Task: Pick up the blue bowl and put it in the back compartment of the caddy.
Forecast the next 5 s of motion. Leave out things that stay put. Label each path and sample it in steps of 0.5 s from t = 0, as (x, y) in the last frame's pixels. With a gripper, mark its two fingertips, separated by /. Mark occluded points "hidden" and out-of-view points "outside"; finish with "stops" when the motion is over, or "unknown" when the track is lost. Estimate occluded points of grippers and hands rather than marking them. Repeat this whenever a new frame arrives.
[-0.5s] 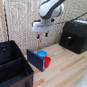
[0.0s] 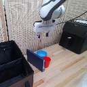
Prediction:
blue bowl: (42, 54) (42, 54) (42, 54) (42, 54) (42, 54) (42, 54) (42, 52) (41, 43) (38, 36) (34, 29) (24, 28)
gripper: (46, 36)/(39, 37) (51, 37)/(44, 38) (51, 43)/(45, 44) (51, 49)/(44, 50) (51, 53)/(44, 54) (49, 55)/(46, 56) (47, 53)/(47, 53) (47, 43)/(47, 43) (45, 35)/(45, 35) (40, 29)/(40, 29) (32, 25)/(32, 25)

